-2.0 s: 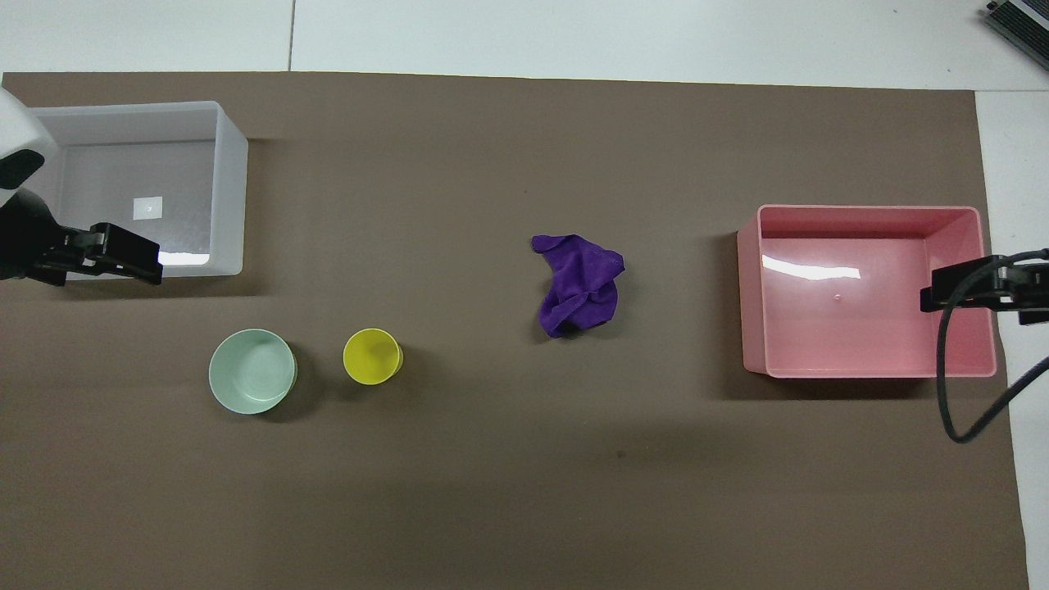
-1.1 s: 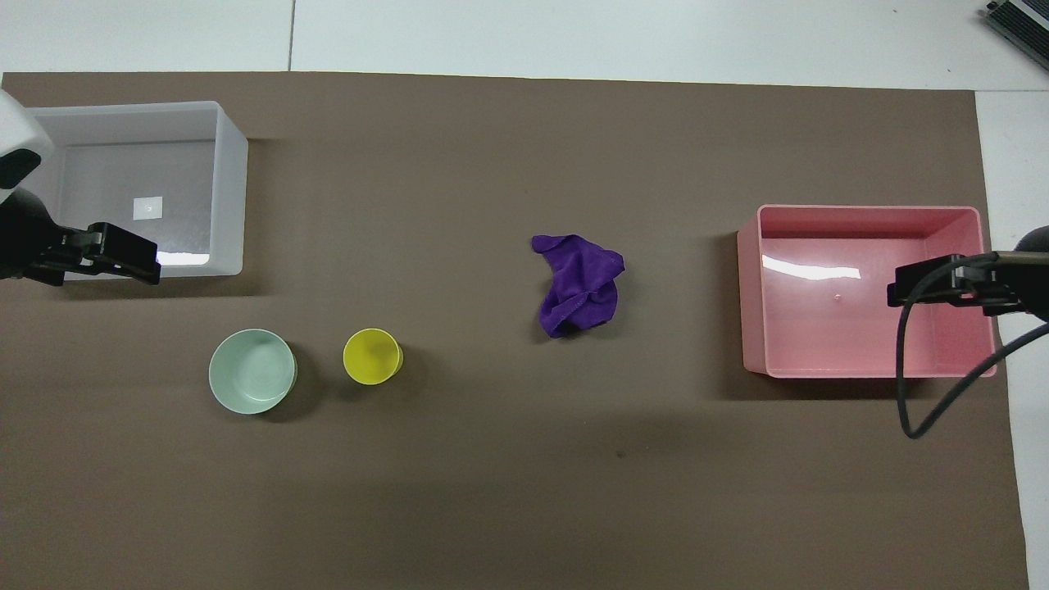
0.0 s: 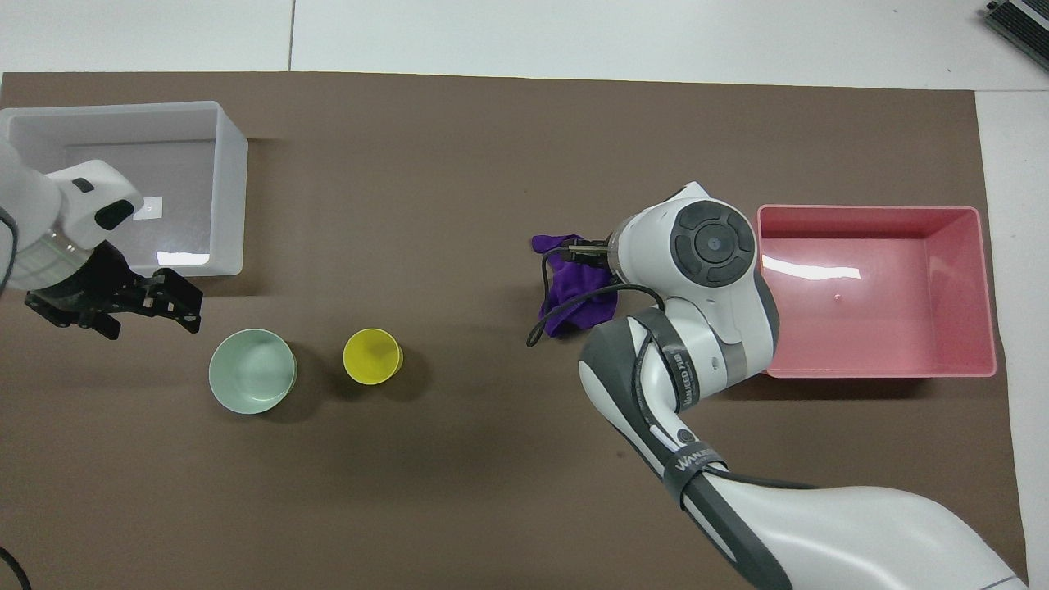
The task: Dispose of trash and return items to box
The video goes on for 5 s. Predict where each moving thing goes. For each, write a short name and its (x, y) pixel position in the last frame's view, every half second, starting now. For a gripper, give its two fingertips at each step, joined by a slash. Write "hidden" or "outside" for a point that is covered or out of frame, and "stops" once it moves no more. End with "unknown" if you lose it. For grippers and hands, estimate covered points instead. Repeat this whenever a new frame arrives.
pale green bowl: (252, 372) (252, 372) (252, 372) (254, 369) (228, 352) (131, 253) (112, 183) (146, 194) (155, 197) (157, 197) hidden
crumpled purple cloth: (579, 284) (579, 284) (582, 285) (661, 267) (805, 255) (875, 267) (848, 288) stops
robot's left gripper: (193, 325)/(118, 332) (240, 374)/(176, 373) (256, 380)/(197, 378) (236, 378)/(224, 378) (198, 353)/(196, 353) (96, 261)/(93, 261) (77, 183)/(75, 184) (121, 205)/(116, 206) (124, 181)/(79, 190) (185, 197)/(119, 205) (321, 316)/(255, 313)
robot's right gripper: (637, 262)/(578, 256) (596, 270)/(571, 268) (595, 272)/(593, 272) (668, 255)/(665, 255) (844, 241)/(840, 241) (908, 255)/(905, 255) (869, 281)/(865, 280) (869, 280)/(828, 275) (884, 273)/(815, 258) (985, 291)/(898, 273) (1046, 299)/(949, 285)

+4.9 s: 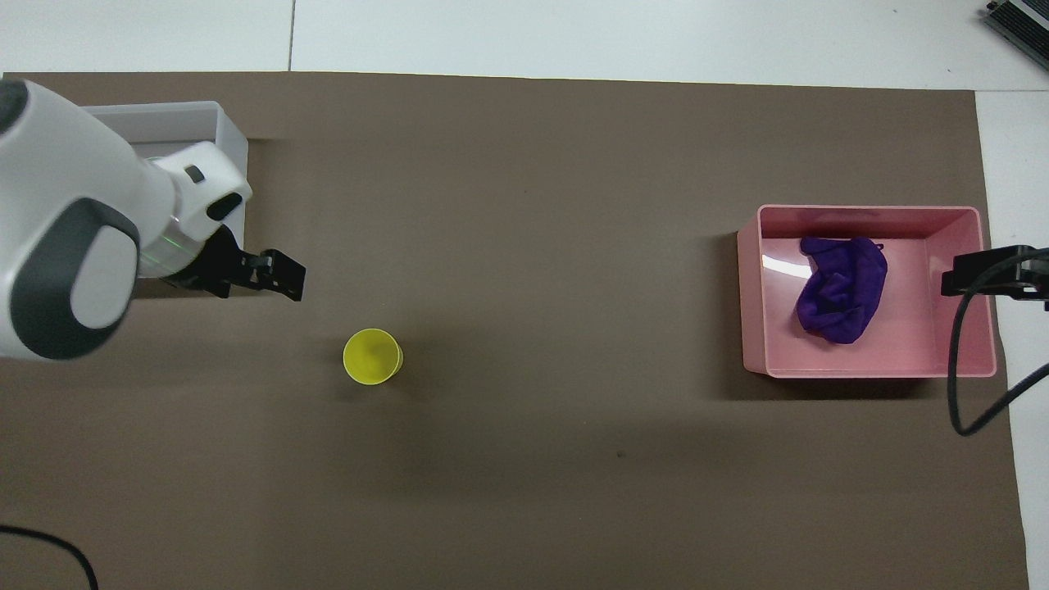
yellow cup: (372, 356) (372, 356) (372, 356) (372, 357) (268, 271) (158, 193) (113, 181) (133, 195) (144, 203) stops
robot's left gripper: (292, 287)/(225, 286) (371, 360)/(311, 357) (369, 364)/(329, 363) (352, 357)/(350, 357) (250, 279)/(247, 280) (130, 203)/(128, 204) (93, 192)/(90, 193) (126, 203)/(114, 206) (122, 169)/(56, 184) (105, 184)/(19, 195) (90, 224)/outside
robot's right gripper: (1047, 298)/(950, 284) (1036, 304)/(940, 290) (1020, 310)/(926, 300) (1015, 314)/(922, 304) (1015, 315)/(922, 304) (1015, 315)/(922, 304) (1015, 315)/(922, 304) (1015, 315)/(922, 304) (1014, 317)/(921, 306) (1025, 303)/(930, 292) (1020, 301)/(926, 290)

